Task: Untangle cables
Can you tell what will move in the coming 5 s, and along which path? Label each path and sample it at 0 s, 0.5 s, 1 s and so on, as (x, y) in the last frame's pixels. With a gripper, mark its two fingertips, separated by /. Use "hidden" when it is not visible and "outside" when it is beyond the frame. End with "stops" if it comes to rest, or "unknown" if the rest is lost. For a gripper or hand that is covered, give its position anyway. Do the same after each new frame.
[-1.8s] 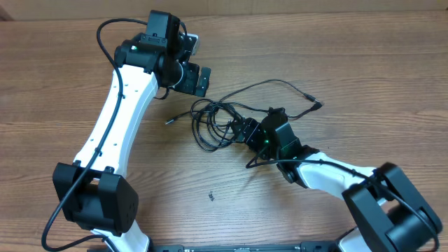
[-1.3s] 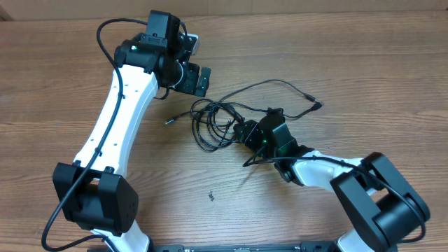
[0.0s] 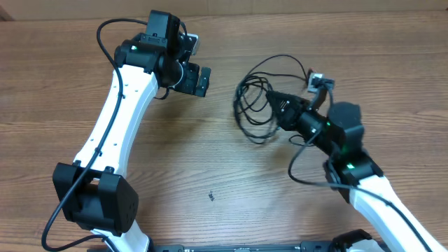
tangled black cables: (259, 102) (261, 103) (264, 105) (277, 100) (280, 103) (278, 109) (260, 96) (244, 89) (244, 103) (251, 109) (255, 109)
robot's left gripper: (175, 79)/(208, 86) (175, 79)/(208, 86) (185, 76)/(216, 83) (226, 85)/(242, 98) (237, 77)/(254, 95) (260, 94)/(260, 94) (239, 83)/(239, 83) (228, 80)/(229, 80) (249, 95)/(249, 95) (245, 97)/(245, 97) (259, 100)/(259, 100)
robot's right gripper: (270, 93)/(270, 93) (278, 93)/(278, 93) (278, 95)/(278, 95) (301, 77)/(301, 77) (294, 84)/(294, 84) (293, 85)/(293, 85) (292, 91)/(295, 93) (275, 108)/(291, 118) (261, 125)/(280, 133) (264, 126)/(276, 129) (267, 126)/(274, 128)

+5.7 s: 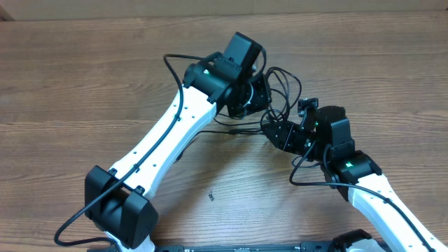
tangled black cables: (262, 109) (247, 116) (250, 114) (251, 115) (251, 116) (246, 119) (242, 122) (251, 125) (255, 128) (258, 130) (260, 131)
robot's left gripper: (266, 103)/(266, 103) (242, 105)/(242, 105) (255, 103)/(255, 103) (257, 100)/(257, 100) (262, 102)/(263, 102) (231, 104)/(231, 104) (236, 106)/(236, 106) (248, 112)/(248, 112) (259, 118)/(259, 118) (268, 120)/(268, 120) (275, 123)/(276, 123)
robot's right gripper: (265, 128)/(271, 130) (260, 121)/(274, 123) (262, 121)/(272, 123) (260, 124)/(269, 124) (265, 125)/(265, 125) (271, 119)/(271, 119) (292, 106)/(292, 106) (281, 136)/(296, 141) (271, 144)/(287, 144) (274, 144)/(286, 143) (276, 144)/(283, 144)

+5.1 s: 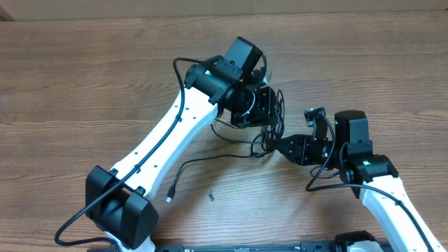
tangled black cables: (260, 132) (265, 129) (267, 129) (256, 134) (251, 138) stops
robot's left gripper: (277, 122)/(277, 121) (281, 118)/(281, 118) (287, 123)/(287, 123) (254, 117)/(254, 117) (246, 119)/(247, 119) (253, 119)/(253, 119) stops
robot's right gripper: (276, 144)/(283, 144) (277, 141)/(281, 141) (275, 143)/(275, 143) (272, 137)/(272, 137) (295, 117)/(295, 117) (295, 116)/(298, 120) stops

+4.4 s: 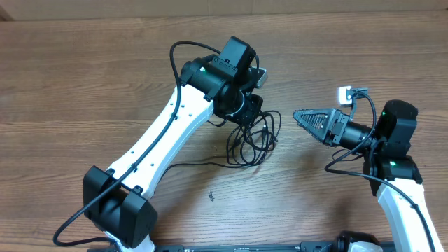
tangled black cables: (248, 141) (249, 140) (249, 140) (249, 140) (249, 140) (255, 136) (256, 108) (266, 105) (271, 101) (276, 102) (278, 102)
robot's left gripper: (253, 118)/(253, 118) (254, 117)/(254, 117) (254, 117)/(254, 117) (254, 117)/(254, 117) (254, 117)/(254, 117) (260, 107)/(260, 107) (257, 70)/(257, 70) (272, 73)/(272, 73) (279, 62)/(279, 62) (289, 64)/(289, 64) (292, 61)/(292, 61)
robot's right gripper: (295, 115)/(299, 119) (295, 115)/(299, 119) (295, 115)/(299, 119) (295, 115)/(299, 119) (295, 115)/(299, 119) (294, 116)/(300, 123) (292, 121)/(301, 129) (295, 118)/(306, 126) (300, 119)/(307, 124) (298, 115)/(303, 119) (299, 113)/(303, 116)

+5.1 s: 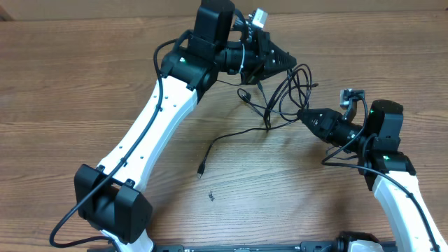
tangled black cables: (279, 102) (279, 102) (276, 102) (277, 104) (278, 106) (268, 118) (269, 119) (270, 120) (271, 121) stops
robot's left gripper: (295, 63)/(295, 63) (298, 60)/(298, 60) (305, 64)/(305, 64) (310, 65)/(310, 65) (313, 70)/(313, 70) (261, 81)/(284, 78) (215, 100)/(248, 105) (222, 102)/(230, 104) (224, 96)/(255, 108) (226, 93)/(258, 101) (229, 87)/(261, 92)
robot's right gripper: (299, 113)/(303, 116) (303, 114)/(310, 119) (300, 107)/(307, 112) (296, 106)/(300, 108) (300, 106)/(300, 106) (295, 111)/(295, 111) (295, 112)/(295, 112) (295, 113)/(295, 113) (294, 114)/(294, 114) stops

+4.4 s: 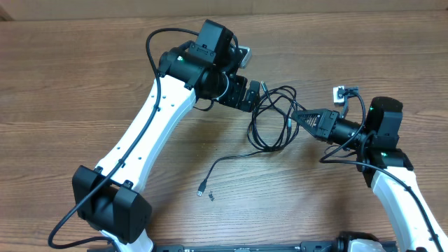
tangled black cables: (271, 121) (273, 121) (275, 122) (277, 122) (277, 123) (278, 126) (279, 127) (253, 94) (256, 100) (260, 94) (277, 96)
small dark screw: (211, 196) (212, 197) (213, 198) (214, 199) (214, 199) (214, 199) (215, 200) (235, 192) (269, 167) stops
robot's left gripper: (226, 93)/(258, 101) (228, 89)/(260, 96) (230, 84)/(263, 88) (255, 84)/(273, 104) (274, 88)/(278, 108) (289, 79)/(292, 115) (293, 96)/(293, 96) (247, 52)/(247, 52) (252, 54)/(252, 54) (256, 48)/(256, 48) (280, 45)/(280, 45)
robot's right gripper: (294, 115)/(294, 115) (292, 115)/(292, 115) (292, 109)/(292, 109) (292, 110)/(292, 110) (292, 110)/(292, 110) (292, 114)/(292, 114) (292, 114)/(292, 114) (294, 116)/(290, 108) (294, 110)/(292, 103) stops

